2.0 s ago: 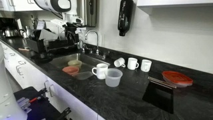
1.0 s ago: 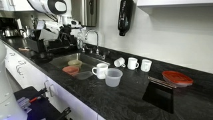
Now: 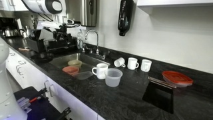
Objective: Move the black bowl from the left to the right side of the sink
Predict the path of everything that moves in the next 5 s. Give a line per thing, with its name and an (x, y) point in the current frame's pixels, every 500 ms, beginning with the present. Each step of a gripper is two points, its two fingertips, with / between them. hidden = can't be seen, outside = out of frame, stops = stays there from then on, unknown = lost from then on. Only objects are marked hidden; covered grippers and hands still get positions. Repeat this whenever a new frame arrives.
black bowl: (42, 58) (42, 58) (42, 58) (42, 58) (41, 58) (40, 58) (37, 58) (42, 56) (49, 55) (52, 56) (54, 58)
gripper: (68, 47)/(59, 45) (60, 47)/(49, 45) (60, 48)/(50, 46) (57, 52)/(47, 50) (56, 56)/(46, 55) (54, 58)/(47, 56) (50, 58)/(49, 57) (52, 56)/(51, 56) (59, 56)/(58, 56) stops

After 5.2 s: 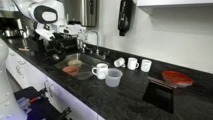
black bowl: (55, 58) (62, 57) (78, 52) (87, 50) (90, 51) (98, 51) (107, 53) (114, 56) (119, 60) (120, 62) (121, 64)
gripper: (60, 55)/(59, 54) (63, 53)/(62, 53) (84, 48)/(83, 48) (89, 48)/(88, 47) (90, 48)/(89, 48) (100, 50)/(100, 49) (110, 51)/(110, 51) (117, 56)/(117, 55) (119, 60)/(119, 60) (120, 63)/(121, 62) (122, 64)/(122, 64)

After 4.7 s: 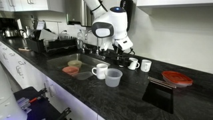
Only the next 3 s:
black bowl: (120, 63) (121, 66) (121, 68) stops
gripper: (121, 63)/(121, 62) (121, 68)/(122, 67) (116, 70)/(117, 68) (116, 69)/(119, 63) (115, 56)/(117, 48) (106, 48)/(107, 39) (106, 48)/(107, 40)

